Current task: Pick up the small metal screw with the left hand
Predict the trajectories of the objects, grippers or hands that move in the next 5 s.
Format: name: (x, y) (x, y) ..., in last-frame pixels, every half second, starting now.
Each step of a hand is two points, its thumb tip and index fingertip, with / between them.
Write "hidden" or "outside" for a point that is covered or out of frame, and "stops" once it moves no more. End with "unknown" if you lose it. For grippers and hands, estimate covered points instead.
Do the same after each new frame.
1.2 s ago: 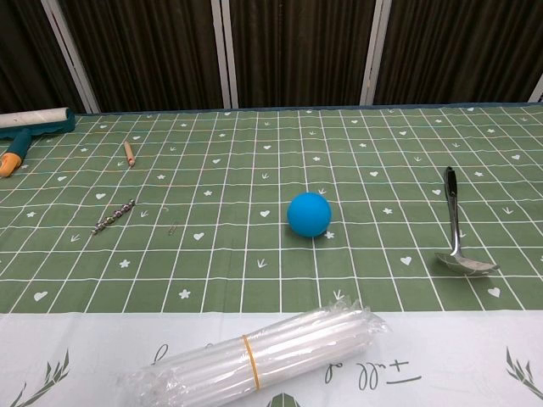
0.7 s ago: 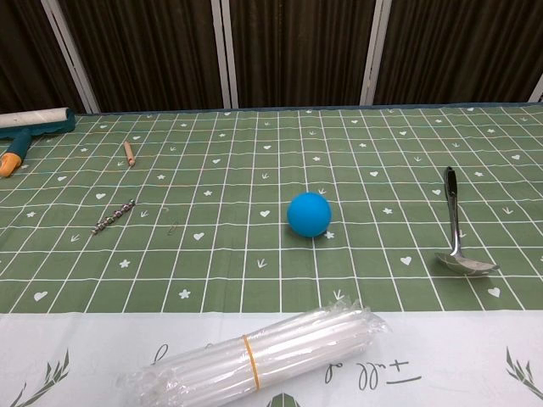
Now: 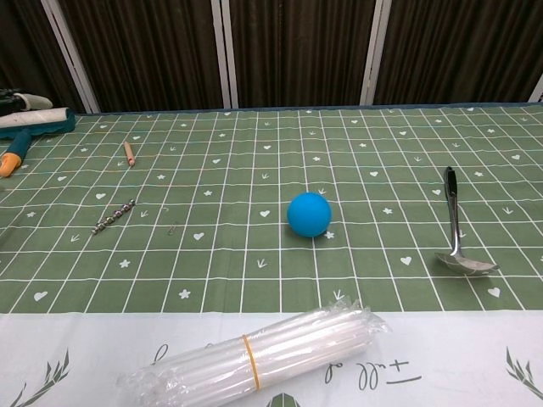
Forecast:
small beaded metal screw: (114, 217) (114, 217) (114, 217) (120, 215) (128, 213) stops
left robot hand: (2, 190)/(51, 104) (66, 210)/(112, 139) (87, 220)/(131, 154) (106, 226)/(150, 163) (127, 225)/(168, 167) (136, 225)/(168, 181) (131, 228)/(147, 209) (139, 230)/(149, 215) (140, 230)/(147, 217) (139, 228)/(145, 217) (136, 225)/(143, 216)

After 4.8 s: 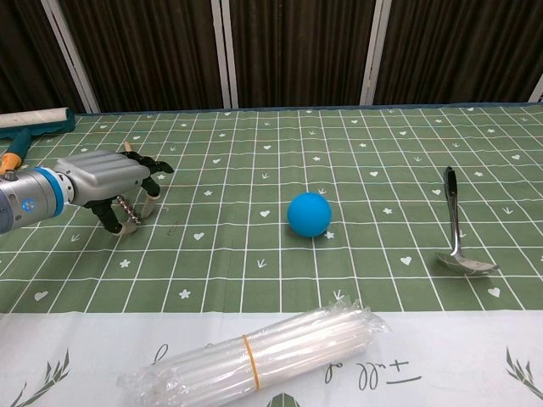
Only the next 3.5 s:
small beaded metal screw: (129, 210) (130, 210) (130, 210) (121, 216) (121, 205) (134, 188) (160, 187) (166, 191)
left robot hand: (137, 226)/(143, 216) (136, 224)/(143, 215) (137, 226)/(144, 216) (136, 227)/(137, 218) (140, 213)/(138, 205) (151, 190)/(149, 182) (174, 172)/(169, 167) (177, 174)/(171, 168)

